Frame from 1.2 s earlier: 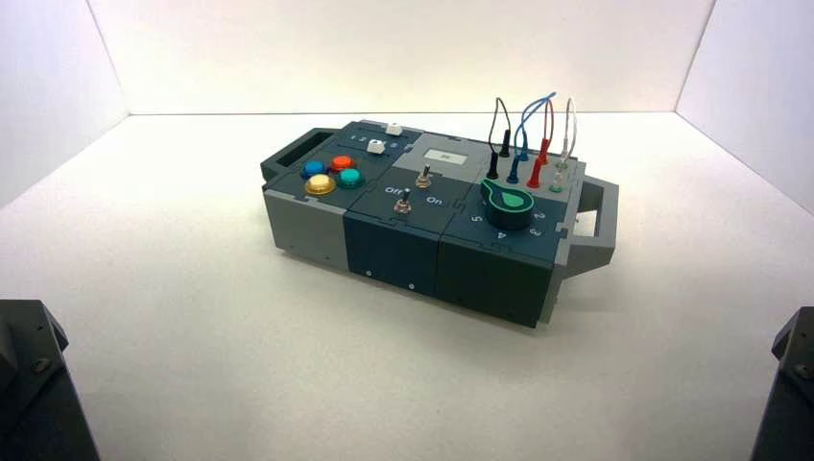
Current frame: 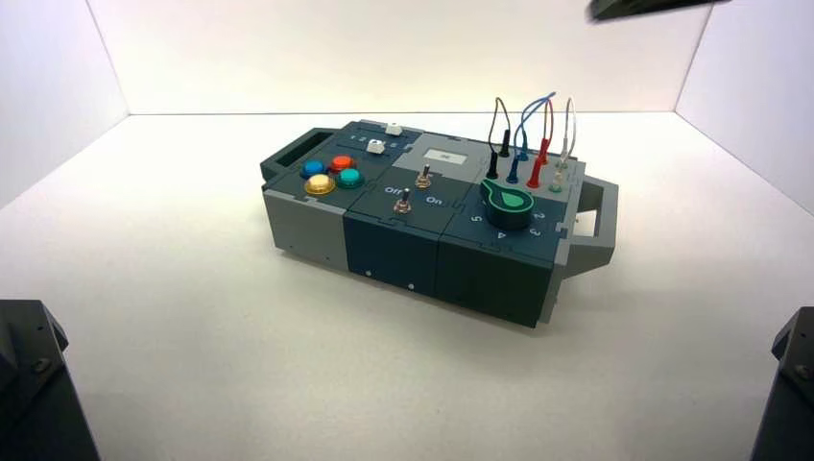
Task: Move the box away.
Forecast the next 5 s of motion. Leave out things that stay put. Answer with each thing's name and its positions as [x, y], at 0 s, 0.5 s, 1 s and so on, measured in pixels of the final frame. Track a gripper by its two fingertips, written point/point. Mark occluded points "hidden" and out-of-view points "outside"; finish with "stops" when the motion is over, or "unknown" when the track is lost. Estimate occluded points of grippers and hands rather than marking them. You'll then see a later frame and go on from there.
robot's left gripper: outside outside [170, 50]/[170, 50] [219, 102]/[219, 102] [258, 158]/[259, 158] [277, 192]/[278, 192] [276, 228]/[276, 229] [294, 233]/[295, 233] [296, 239]/[296, 239] [304, 231]/[304, 231] [311, 226]/[311, 226]
robot's right gripper: outside/[617, 0] [560, 77]/[561, 78] [548, 144]/[549, 144] [534, 199]/[534, 199] [533, 252]/[534, 253] [525, 261]/[526, 262] [524, 281]/[525, 281] [501, 287]/[502, 287] [495, 288]/[496, 289] [483, 283]/[483, 283] [479, 274]/[479, 274]

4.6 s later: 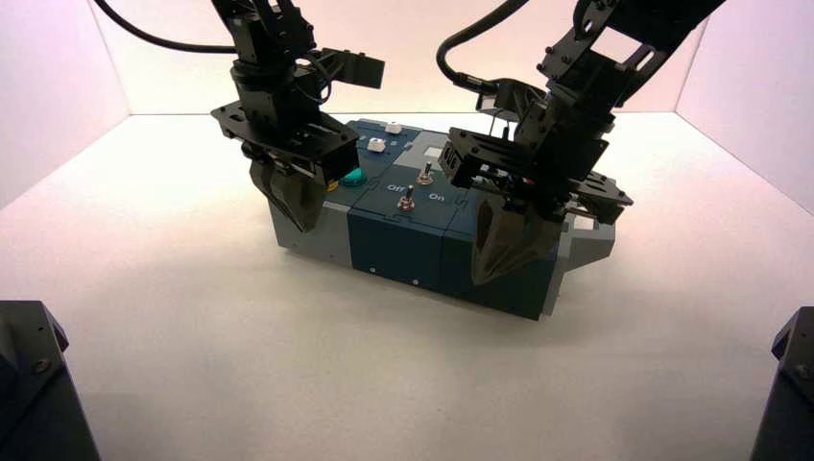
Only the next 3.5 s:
control box with buttons and switches: [436, 209] [438, 204] [441, 196] [444, 187] [445, 173] [450, 163] stops
robot's left gripper: [307, 228]/[307, 228] [315, 222]/[315, 222] [330, 217]/[330, 217] [341, 213]/[341, 213] [334, 189]/[334, 189] [348, 188]/[348, 188] [357, 183]/[358, 183] [344, 191]/[344, 191]
robot's right gripper: [481, 278]/[481, 278] [477, 266]/[477, 266] [489, 250]/[489, 251] [495, 231]/[496, 231] [480, 219]/[481, 220] [491, 202]/[491, 202] [482, 201]/[483, 201] [491, 195]/[492, 196]

